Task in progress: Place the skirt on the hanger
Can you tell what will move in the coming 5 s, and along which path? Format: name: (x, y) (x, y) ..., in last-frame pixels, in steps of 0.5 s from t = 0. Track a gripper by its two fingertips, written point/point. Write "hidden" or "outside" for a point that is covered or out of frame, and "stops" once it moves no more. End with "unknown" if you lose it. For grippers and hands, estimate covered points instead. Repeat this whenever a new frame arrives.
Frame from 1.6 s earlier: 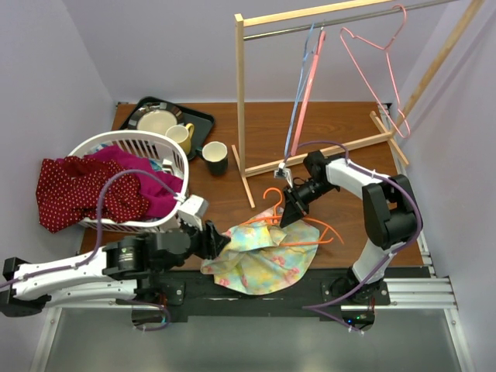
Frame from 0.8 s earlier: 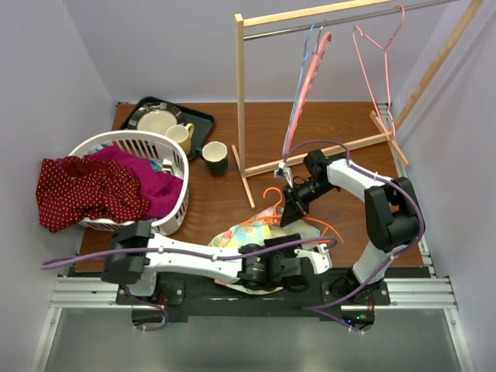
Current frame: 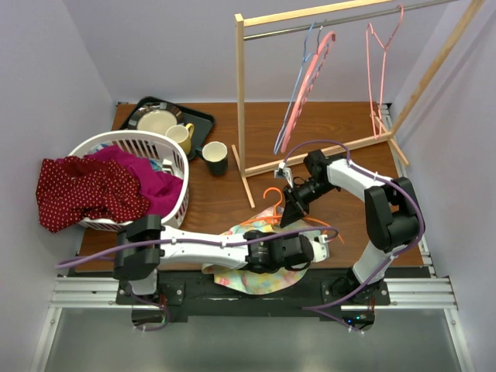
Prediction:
pastel floral skirt: (262, 253) (264, 257) (266, 260) (268, 261) (276, 260) (287, 261) (300, 264) (303, 262) (312, 246) (313, 232) (307, 242)
orange plastic hanger: (285, 225) (287, 225) (288, 226) (290, 225) (291, 224) (294, 224) (298, 223) (299, 222) (302, 215) (311, 205) (309, 217)
robot's left gripper: (281, 238)/(281, 238) (296, 229)/(296, 229) (303, 223)/(303, 223) (317, 224)/(317, 224) (344, 234)/(344, 234) (362, 254)/(362, 254) (349, 306)/(349, 306) (360, 321)/(359, 333) (285, 237)/(296, 258) (238, 216)/(251, 227) (216, 188)/(237, 193)
robot's right gripper: (281, 226)/(281, 225) (283, 228)/(283, 227) (284, 232)/(284, 231) (286, 233)/(286, 231) (285, 231)/(285, 229) (288, 227)/(288, 226) (296, 227)/(296, 225) (299, 227)/(299, 225) (301, 218)/(302, 215) (311, 207)/(311, 204) (311, 224)/(311, 222)

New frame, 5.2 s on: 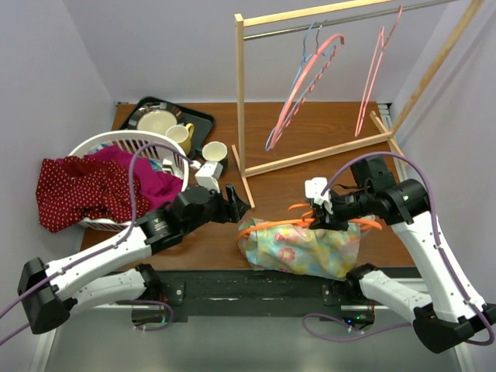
pastel floral skirt: (304, 248) (304, 249) (311, 243) (318, 238) (325, 232) (331, 221) (337, 210) (339, 207) (339, 209) (340, 212) (327, 226)
orange plastic hanger: (308, 224) (308, 225) (316, 217) (323, 209) (330, 202) (339, 194) (349, 185) (353, 182) (353, 178) (350, 183) (330, 199)
robot's left gripper: (231, 204)/(249, 206) (245, 227)/(252, 227) (239, 222)/(239, 222) (218, 183)/(233, 193) (272, 225)/(280, 248) (315, 238)/(324, 263) (341, 225)/(351, 240) (360, 228)/(360, 228) (363, 230)/(363, 230) (330, 228)/(342, 256) (252, 213)/(267, 230)
robot's right gripper: (310, 225)/(309, 223) (309, 226)/(309, 224) (311, 227)/(311, 225) (315, 216)/(316, 213) (325, 205)/(327, 203) (349, 188)/(351, 188) (347, 177)/(349, 177) (347, 176)/(350, 176) (348, 172)/(350, 172) (346, 176)/(349, 175) (323, 204)/(325, 202)

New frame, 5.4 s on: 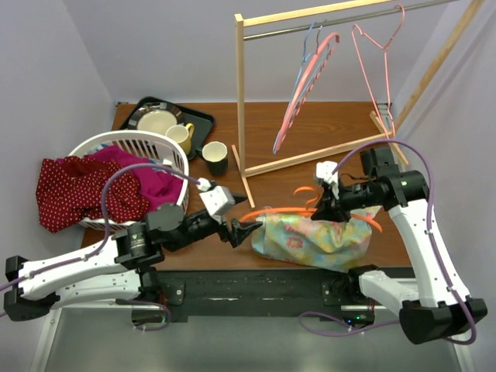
pastel floral skirt: (313, 240) (295, 257) (285, 255) (260, 250) (244, 246) (237, 247) (238, 247) (242, 244) (243, 240) (260, 249) (273, 248)
orange plastic hanger: (312, 212) (297, 232) (289, 229) (258, 229) (238, 225) (233, 222) (231, 219) (229, 216) (233, 212) (258, 218) (269, 211)
robot's left gripper: (249, 198)/(263, 222) (275, 214)/(281, 240) (278, 231)/(279, 233) (249, 229)/(249, 232) (224, 226)/(225, 229) (219, 225)/(219, 228) (213, 224)/(214, 227) (213, 219)/(214, 222) (219, 214)/(220, 217) (246, 220)/(247, 222) (254, 210)/(255, 215)
robot's right gripper: (311, 217)/(311, 214) (302, 236)/(301, 233) (297, 233)/(297, 230) (302, 236)/(296, 203) (315, 201)/(314, 172) (305, 225)/(296, 199) (301, 196)/(301, 196) (306, 194)/(305, 194) (328, 205)/(332, 176) (306, 219)/(303, 189) (311, 219)/(311, 216)

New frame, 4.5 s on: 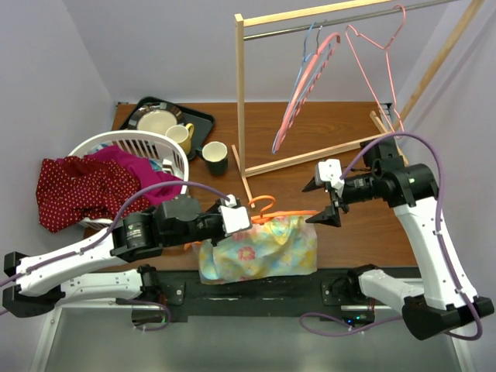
pastel floral skirt: (260, 250) (273, 248) (323, 215) (336, 177) (348, 124) (369, 108) (367, 98) (365, 88) (366, 82) (377, 80) (382, 92)
orange plastic hanger: (258, 218) (269, 211) (330, 186) (353, 150) (364, 95) (393, 80) (396, 68) (397, 57) (399, 49) (404, 47) (411, 55)
thin pink wire hanger: (379, 71) (379, 71) (379, 71) (379, 71) (379, 71) (397, 68) (401, 66) (405, 64) (405, 62) (414, 61) (415, 62)
curved pink plastic hanger: (306, 86) (306, 86) (306, 86) (306, 86) (306, 86) (306, 86) (306, 86) (305, 86) (314, 86) (315, 85) (318, 85)
robot's left gripper: (247, 220)/(248, 222) (253, 206)/(256, 216) (225, 192)/(239, 214) (232, 207)/(245, 233) stops
robot's right gripper: (306, 220)/(302, 192) (313, 219)/(313, 216) (358, 208)/(361, 206) (362, 173)/(365, 172) (371, 121)/(375, 121) (398, 109)/(401, 108) (401, 109)/(405, 108) (399, 91)/(402, 90) (394, 81)/(397, 80) (400, 78)/(405, 77) (415, 78)/(449, 70)

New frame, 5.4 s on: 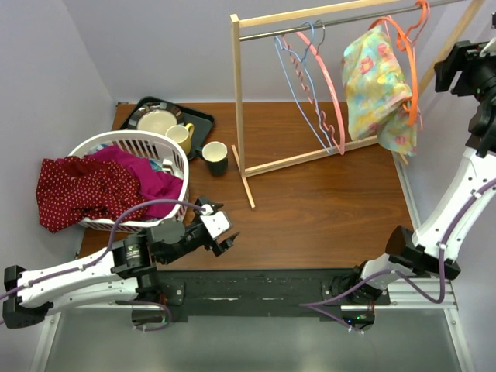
red polka-dot skirt: (88, 192) (88, 192) (88, 192) (88, 192) (88, 192) (100, 189) (181, 171) (247, 196) (252, 228) (255, 242) (256, 241)
blue wire hanger: (305, 88) (307, 87) (306, 85) (307, 82) (307, 80) (307, 77) (306, 77) (305, 76) (306, 77) stops
robot's left gripper: (224, 205)/(239, 231) (219, 203)/(236, 228) (184, 181)/(214, 197) (148, 161)/(183, 162) (109, 195)/(134, 179) (119, 178)/(119, 178) (145, 83)/(145, 83) (231, 143)/(231, 143) (265, 200)/(265, 200) (234, 193)/(234, 193) (239, 187)/(243, 186)
robot's right gripper: (439, 64)/(470, 59) (424, 77)/(448, 76) (414, 84)/(448, 77) (361, 158)/(385, 139) (344, 193)/(362, 177) (344, 199)/(361, 179) (348, 193)/(367, 171) (348, 191)/(369, 170) (332, 210)/(342, 185) (311, 242)/(308, 216) (304, 249)/(294, 221)

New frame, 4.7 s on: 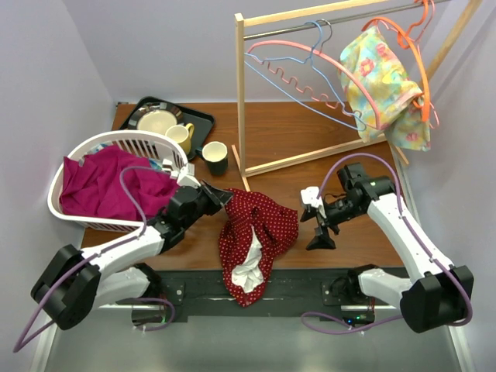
red polka-dot skirt: (255, 242) (255, 241) (255, 240) (257, 238) (261, 234) (260, 234) (260, 234) (259, 233) (279, 223) (284, 225) (275, 238)
blue wire hanger: (307, 78) (308, 80) (307, 82) (306, 84) (305, 86) (305, 87) (305, 88) (305, 88) stops
curved pink plastic hanger: (316, 74) (319, 76) (320, 77) (319, 79) (319, 81) (319, 81) (318, 82) (317, 83) (316, 84) stops
robot's left gripper: (231, 193)/(231, 193) (243, 182)/(255, 181) (228, 180)/(245, 186) (206, 236)/(223, 240) (226, 268)/(245, 276) (235, 272)/(255, 281) (232, 287)/(233, 287) (231, 284)/(231, 284) (221, 217)/(222, 217) (218, 189)/(219, 189) (224, 186)/(225, 186)
robot's right gripper: (306, 248)/(300, 222) (302, 248)/(290, 220) (285, 245)/(274, 218) (255, 214)/(255, 198) (271, 193)/(271, 191) (272, 194)/(273, 192) (276, 196)/(279, 190) (275, 199)/(276, 198) (334, 164)/(334, 163) (364, 191)/(365, 190) (338, 173)/(339, 173)

